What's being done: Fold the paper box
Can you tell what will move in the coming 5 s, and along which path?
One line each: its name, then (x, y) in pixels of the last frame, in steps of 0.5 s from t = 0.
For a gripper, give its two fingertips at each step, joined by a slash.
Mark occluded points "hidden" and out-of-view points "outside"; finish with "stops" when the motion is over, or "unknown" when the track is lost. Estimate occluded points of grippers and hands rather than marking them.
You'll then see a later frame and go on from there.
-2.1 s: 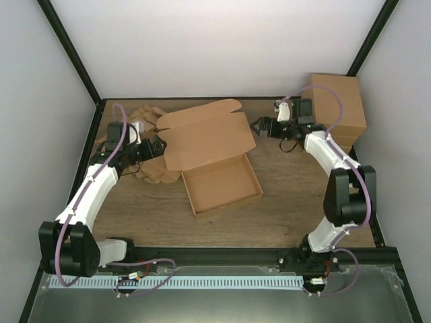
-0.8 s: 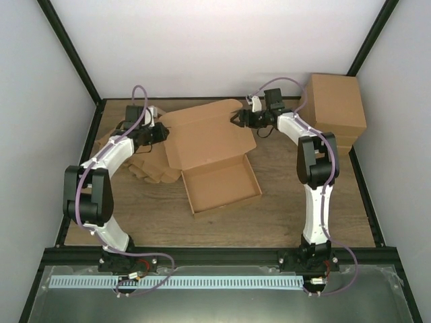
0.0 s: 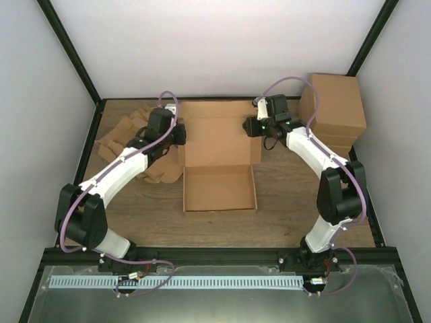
brown cardboard box: (220, 156) (222, 157) (221, 159) (222, 160) (230, 150) (236, 147) (239, 145) (241, 142) (242, 145) (240, 148) (237, 153)
robot's left gripper: (181, 127)/(182, 127) (184, 128)/(185, 128) (185, 129)/(185, 129) (186, 130)/(187, 130) (193, 124)/(194, 124) (199, 122)/(200, 122) (205, 121)/(206, 121) (207, 124)/(208, 124) (200, 134)/(217, 134) (188, 112)/(212, 121) (213, 109)/(228, 127)
robot's right gripper: (243, 126)/(253, 125) (248, 127)/(260, 125) (255, 129)/(259, 129) (260, 135)/(260, 135) (267, 124)/(268, 124) (272, 120)/(272, 120) (275, 120)/(275, 120) (275, 125)/(275, 125) (276, 132)/(276, 132) (272, 133)/(272, 133) (267, 134)/(267, 134)

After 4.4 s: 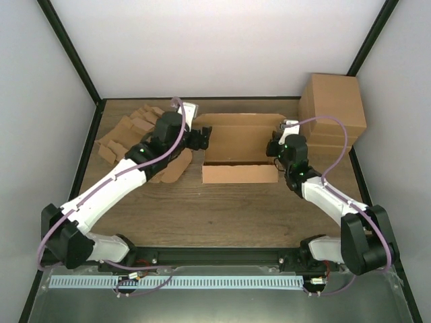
brown cardboard box: (240, 147) (238, 152) (235, 154) (237, 156) (242, 165) (243, 169) (243, 169) (242, 170) (240, 168) (240, 169) (240, 165)
robot's left gripper: (187, 121)/(211, 127) (209, 104)/(226, 122) (223, 116)/(230, 125) (230, 128)/(230, 128) (231, 139)/(231, 139) (230, 141)/(230, 141) (230, 141)/(230, 141) (229, 141)/(229, 142) (233, 144)/(233, 144) (238, 152)/(238, 152) (238, 152)/(238, 153)
robot's right gripper: (274, 133)/(274, 133) (267, 133)/(267, 133) (265, 134)/(265, 134) (264, 136)/(266, 135) (258, 133)/(272, 132) (263, 145)/(278, 145) (264, 184)/(272, 187) (255, 202)/(262, 208) (249, 188)/(255, 194) (247, 181)/(252, 186) (244, 174)/(249, 178)

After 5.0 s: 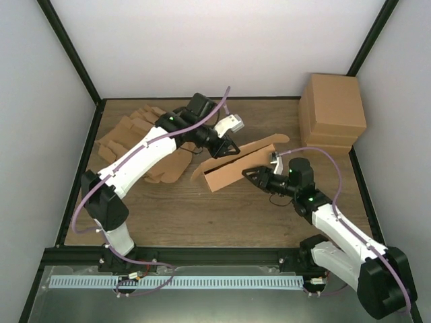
brown cardboard box: (240, 165) (230, 164) (223, 162) (222, 161) (222, 161) (236, 165) (243, 169) (243, 169) (243, 169) (243, 169) (233, 176)
robot's left gripper: (238, 151)/(238, 151) (237, 166)/(240, 171) (231, 158)/(243, 173) (179, 147)/(200, 153) (180, 145)/(193, 145) (203, 149)/(210, 149) (220, 148)/(228, 150) (206, 142)/(219, 145) (195, 166)/(209, 167) (199, 179)/(212, 178) (191, 173)/(202, 171)
robot's right gripper: (243, 172)/(248, 176) (240, 167)/(245, 171) (243, 166)/(250, 170) (243, 171)/(253, 177) (238, 175)/(244, 179) (240, 188)/(243, 191) (225, 210)/(231, 213) (224, 205)/(234, 208) (258, 152)/(274, 159) (263, 145)/(279, 151) (246, 180)/(258, 183)

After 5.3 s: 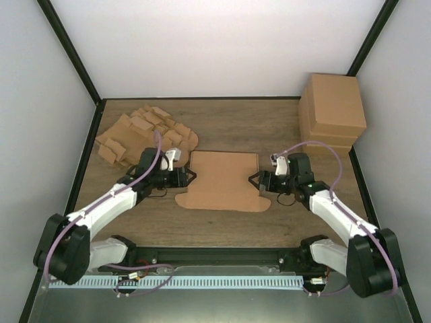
brown cardboard box: (224, 182) (224, 182) (224, 182) (224, 182) (223, 182) (222, 185) (220, 189) (220, 189) (224, 175) (219, 179) (214, 191)
robot's left gripper: (187, 176)/(196, 175) (200, 186)/(200, 186) (199, 188)/(201, 188) (185, 174)/(197, 173) (192, 164)/(201, 164) (191, 164)/(201, 164) (187, 170)/(200, 171) (184, 176)/(198, 177) (191, 174)/(202, 176) (195, 154)/(205, 160) (202, 173)/(212, 178)
robot's right gripper: (249, 179)/(262, 181) (248, 185)/(248, 185) (249, 185)/(250, 186) (252, 150)/(263, 153) (248, 154)/(258, 157) (248, 166)/(260, 168) (244, 153)/(251, 153) (232, 160)/(233, 160) (235, 152)/(235, 152) (237, 157)/(237, 158) (237, 158)/(238, 158)

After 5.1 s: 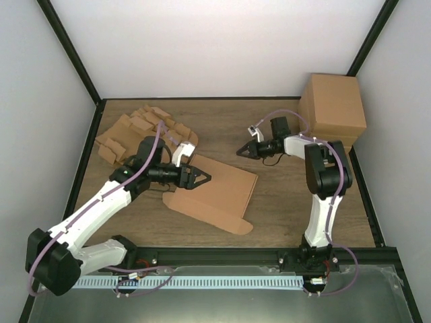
brown cardboard box: (213, 194) (213, 194) (228, 153) (233, 154) (230, 154) (218, 157) (220, 166) (226, 177) stops
robot's left gripper: (201, 173)/(211, 178) (200, 186)/(208, 191) (203, 190)/(210, 195) (212, 182)/(218, 185) (204, 182)/(213, 184) (212, 191)/(220, 193) (228, 204)/(236, 209) (240, 214)/(250, 221) (220, 196)/(232, 205) (172, 150)/(187, 153) (170, 141)/(187, 147)
robot's right gripper: (237, 154)/(238, 154) (225, 165)/(225, 165) (232, 162)/(232, 162) (231, 161)/(232, 162) (228, 154)/(229, 154) (217, 155)/(219, 154) (219, 173)/(221, 172) (227, 167)/(232, 165) (229, 164)/(236, 161) (232, 139)/(250, 134) (214, 153)/(230, 136)

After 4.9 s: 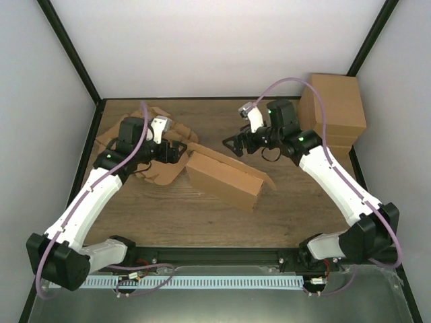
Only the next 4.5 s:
robot's left gripper: (168, 141)/(186, 146) (174, 136)/(189, 145) (180, 140)/(191, 148) (187, 148)/(191, 151) (185, 148)/(192, 151) (176, 143)/(193, 151) (182, 143)/(195, 152) (189, 147)/(191, 148) (189, 151)/(191, 152) (189, 153)/(190, 153)
robot's right gripper: (223, 143)/(241, 130) (209, 171)/(225, 150) (214, 179)/(230, 158) (215, 179)/(232, 159) (216, 178)/(234, 158) (218, 168)/(239, 149) (223, 169)/(245, 151) (225, 173)/(246, 156) stops

